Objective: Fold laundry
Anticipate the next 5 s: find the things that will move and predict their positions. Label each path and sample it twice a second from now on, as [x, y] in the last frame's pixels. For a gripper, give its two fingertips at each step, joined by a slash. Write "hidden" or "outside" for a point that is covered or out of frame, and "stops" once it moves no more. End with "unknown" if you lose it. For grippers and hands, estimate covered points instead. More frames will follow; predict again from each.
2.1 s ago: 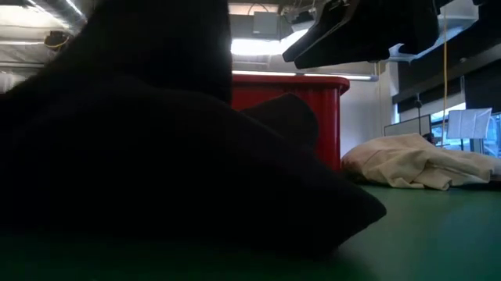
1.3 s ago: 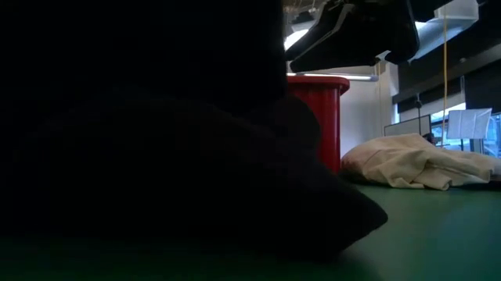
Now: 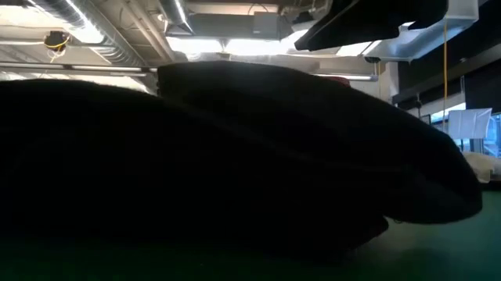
black garment: [207, 160] [207, 160] [207, 160] [207, 160] [207, 160] [207, 160] [207, 160] [210, 160] [216, 160] [233, 155] [227, 134]
left gripper: outside [164, 91]/[180, 84] [169, 76]/[186, 73] [153, 111]/[169, 105] [160, 125]/[186, 119] [166, 129]/[188, 123] [174, 142]/[183, 139] [212, 106]/[221, 103] [251, 71]/[258, 68] [282, 51]/[290, 48] outside
right gripper: [296, 48]/[309, 50] [298, 52]/[302, 55] [303, 60]/[306, 64] [303, 60]/[306, 64] [303, 60]/[306, 64] [303, 61]/[306, 65] [305, 62]/[308, 67] [304, 62]/[307, 67] [303, 60]/[307, 64] [301, 48]/[306, 53] outside

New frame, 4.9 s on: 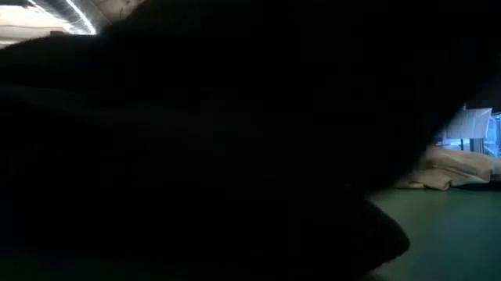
black garment: [227, 137] [226, 122] [226, 107] [220, 104] [207, 119] [194, 134] [232, 163] [262, 183] stops
left gripper: outside outside outside outside outside outside outside [132, 72]/[138, 71] [132, 107]/[143, 105] [145, 129]/[163, 125] [180, 115]/[191, 112]
right gripper: outside outside outside outside outside [358, 30]/[362, 35] [351, 36]/[356, 41] [348, 40]/[353, 45] stops

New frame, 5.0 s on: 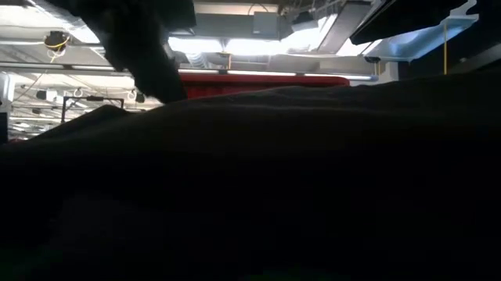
black garment: [262, 183] [262, 183] [262, 183] [262, 183] [262, 178] [262, 164] [264, 164] [268, 161] [278, 158] stops
left gripper: [180, 115]/[191, 112] [149, 114]/[160, 111] [145, 153]/[163, 149] [175, 146]/[186, 143] [204, 125]/[213, 122] outside outside outside outside outside [258, 51]/[270, 47]

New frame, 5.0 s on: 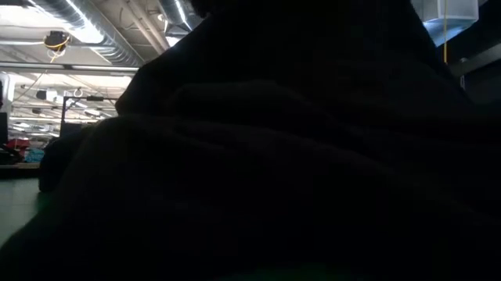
black garment: [279, 156] [282, 154] [282, 152] [279, 154] [277, 155] [276, 156] [274, 158] stops
left gripper: [258, 51]/[270, 47] [243, 62]/[262, 59] [240, 62]/[254, 59] outside outside outside outside outside outside outside outside

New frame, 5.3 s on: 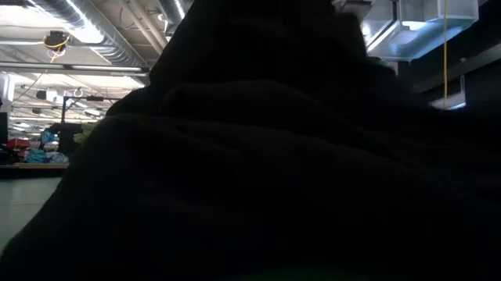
black garment: [272, 160] [252, 135] [231, 110] [230, 105] [233, 107] [253, 106] [260, 110] [250, 142] [250, 148] [250, 165] [250, 186]
left gripper: outside outside outside outside outside outside outside outside outside [176, 87]/[183, 87] [188, 129]/[196, 129]
right gripper: [313, 17]/[319, 20] outside outside outside outside outside outside outside outside [356, 70]/[362, 73] [351, 111]/[358, 114]

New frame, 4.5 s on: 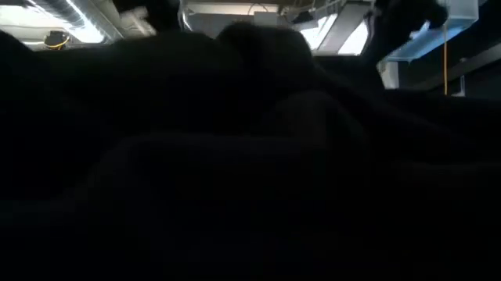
black garment: [250, 165] [250, 186] [250, 187] [250, 187] [250, 187] [250, 187] [250, 187] [250, 187] [250, 187] [250, 187] [247, 194]
left gripper: [176, 87]/[183, 87] [188, 129]/[196, 129] [175, 118]/[188, 118] [182, 112]/[191, 112] [200, 118]/[207, 118] [214, 111]/[220, 111] [219, 88]/[224, 87] outside outside [4, 129]/[35, 129] [48, 144]/[62, 143]
right gripper: [356, 70]/[362, 73] [351, 111]/[358, 114] [348, 113]/[355, 119] [318, 109]/[323, 112] [311, 112]/[316, 116] [317, 110]/[321, 113] [324, 100]/[327, 102] [352, 17]/[355, 40] [373, 109]/[381, 115] [341, 139]/[360, 143] [354, 154]/[366, 156]

